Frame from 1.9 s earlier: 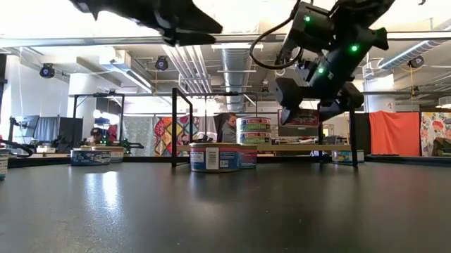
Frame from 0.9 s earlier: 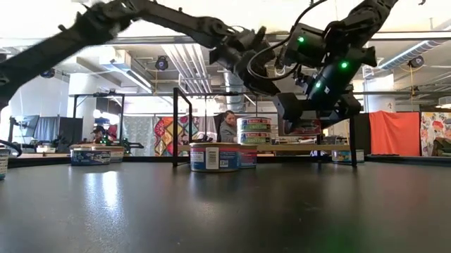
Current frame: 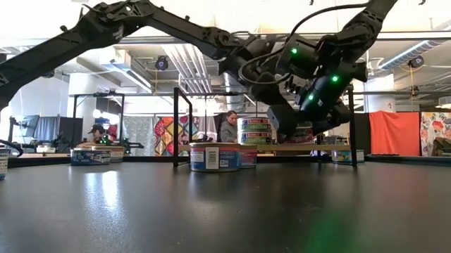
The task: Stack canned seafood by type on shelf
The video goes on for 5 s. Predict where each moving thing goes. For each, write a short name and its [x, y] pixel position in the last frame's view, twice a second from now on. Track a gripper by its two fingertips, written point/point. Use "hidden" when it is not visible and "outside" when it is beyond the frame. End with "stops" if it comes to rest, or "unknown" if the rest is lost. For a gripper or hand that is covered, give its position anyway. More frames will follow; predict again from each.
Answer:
red tuna can: [295, 135] [299, 136] [307, 134] [307, 134] [309, 135] [308, 136] stops
left gripper: [292, 112]/[288, 113] [296, 98]/[292, 100] [280, 80]/[277, 82] [249, 109]/[246, 110] [249, 109]/[247, 110] [275, 83]/[272, 85] [288, 110]/[284, 111] [296, 127]/[292, 128] stops
right gripper: [280, 142]/[314, 135] [285, 143]/[318, 132] [294, 143]/[326, 131] [293, 142]/[326, 131] [292, 144]/[328, 135] [293, 144]/[327, 136] [292, 145]/[326, 136] [292, 145]/[325, 136] [291, 146]/[324, 138] stops

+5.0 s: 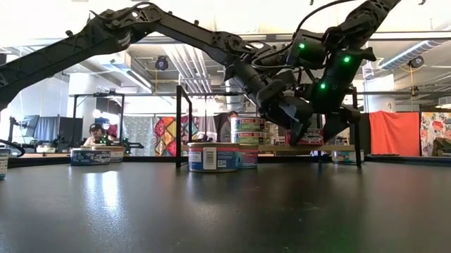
wooden shelf with black frame: [266, 135] [267, 135] [267, 135] [269, 135] [269, 135] [269, 135] [269, 135] [269, 135] [267, 135] [261, 135] [256, 135]
green Bumble Bee tuna can: [247, 124] [248, 124] [245, 124] [246, 124] [246, 124] [246, 124] [246, 124] [246, 124] [244, 124] [238, 125] [232, 125]
green Bumble Bee tuna can: [247, 138] [248, 138] [245, 138] [246, 138] [246, 138] [246, 138] [246, 138] [246, 138] [244, 138] [238, 139] [232, 139]
olive green seafood can: [264, 129] [264, 129] [264, 129] [264, 129] [264, 129] [264, 129] [264, 129] [264, 129] [262, 129] [257, 129] [253, 129]
olive green seafood can: [261, 140] [261, 140] [261, 140] [261, 140] [261, 140] [261, 140] [261, 140] [261, 140] [259, 140] [255, 140] [250, 140]
left gripper: [294, 130]/[290, 130] [294, 130]/[290, 130] [294, 131]/[290, 131] [294, 130]/[291, 130] [294, 130]/[290, 130] [298, 129]/[294, 130] [302, 106]/[298, 108] [275, 95]/[272, 97] [240, 103]/[236, 105] [226, 116]/[222, 117] [220, 117]/[216, 118]
right gripper: [292, 146]/[324, 141] [293, 147]/[325, 142] [305, 154]/[321, 145] [319, 159]/[325, 152] [327, 156]/[330, 152] [327, 121]/[330, 120] [326, 100]/[329, 100] [315, 111]/[318, 110] [302, 130]/[305, 130] [298, 135]/[302, 135] [300, 137]/[305, 137]

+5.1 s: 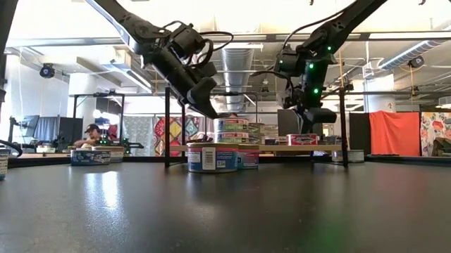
olive green seafood can: [249, 140] [247, 140] [246, 140] [246, 140] [246, 140] [249, 140] [256, 140] stops
left gripper: [218, 117]/[215, 119] [219, 113]/[216, 114] [221, 106]/[217, 108] [219, 103]/[216, 104] [229, 70]/[226, 73] [226, 53]/[224, 56] [217, 51]/[215, 54] [210, 49]/[207, 53] [207, 50]/[205, 54] [203, 51]/[200, 56] [198, 52]/[195, 57]
right gripper: [301, 138]/[305, 138] [297, 137]/[301, 137] [292, 136]/[297, 136] [283, 131]/[287, 131] [248, 112]/[251, 111] [249, 123]/[252, 123] [256, 120]/[259, 119] [257, 114]/[260, 113] [259, 112]/[262, 111] [252, 109]/[255, 108] [247, 108]/[250, 108]

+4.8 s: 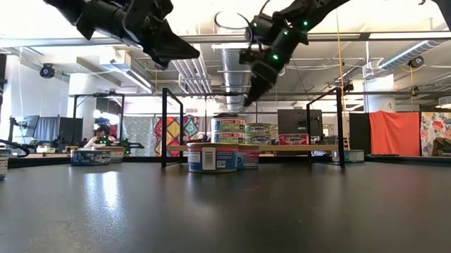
green Bumble Bee tuna can: [228, 125] [239, 125] [250, 126] [261, 126] [263, 126] stops
green Bumble Bee tuna can: [228, 139] [240, 139] [251, 139] [262, 139] [264, 139] stops
left gripper: [200, 53]/[197, 58] [195, 51]/[192, 56] [190, 48]/[187, 54] [185, 46]/[181, 52] outside outside outside [249, 28]/[245, 44] [280, 64]/[269, 79] [264, 71]/[249, 96] [208, 54]/[197, 85]
right gripper: [245, 106]/[247, 106] [250, 110]/[253, 110] [256, 115]/[260, 115] [261, 119]/[266, 119] outside outside outside outside outside outside outside

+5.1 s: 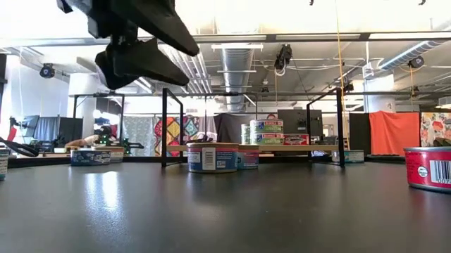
red tuna can: [440, 169] [440, 169] [409, 169] [406, 169] [406, 169] [350, 169] [293, 169] stops
left gripper: [197, 52]/[187, 82] [171, 94]/[171, 126] [48, 151]/[98, 155] [8, 146]/[80, 143] [23, 121]/[89, 126] [35, 106]/[96, 116] [46, 92]/[103, 105] [55, 39]/[105, 60] [37, 7]/[87, 39] [76, 22]/[111, 55] [116, 37]/[134, 71]
right gripper: outside outside outside [440, 108]/[450, 107] [356, 152]/[366, 152] [331, 143]/[339, 143] [305, 135]/[312, 135] [307, 112]/[314, 112] [354, 122]/[362, 122] [362, 130]/[369, 129] [369, 137]/[376, 136]

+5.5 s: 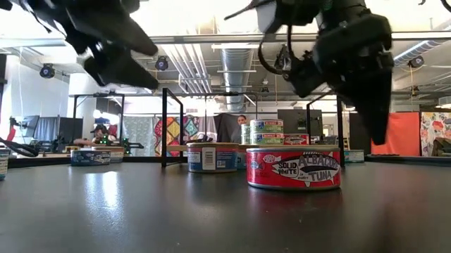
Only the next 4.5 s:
red tuna can: [293, 169] [293, 169] [293, 169] [293, 169] [295, 169] [302, 169] [302, 169] [300, 169] [296, 169] [295, 169]
left gripper: [156, 52]/[157, 87] [191, 131]/[190, 141] [223, 190]/[225, 181] [223, 189]/[229, 178] [246, 186]/[248, 180] [261, 188]/[264, 182] [258, 190]/[261, 183] [252, 189]/[256, 182] [243, 186]/[247, 180] [246, 184]/[250, 179]
right gripper: [377, 144]/[383, 143] [350, 150]/[356, 148] [346, 153]/[352, 151] [388, 166]/[396, 164] [366, 170]/[373, 168] [364, 173]/[371, 171] [396, 176]/[403, 175] [397, 181]/[400, 176] [355, 187]/[344, 170] [317, 174]/[304, 160]

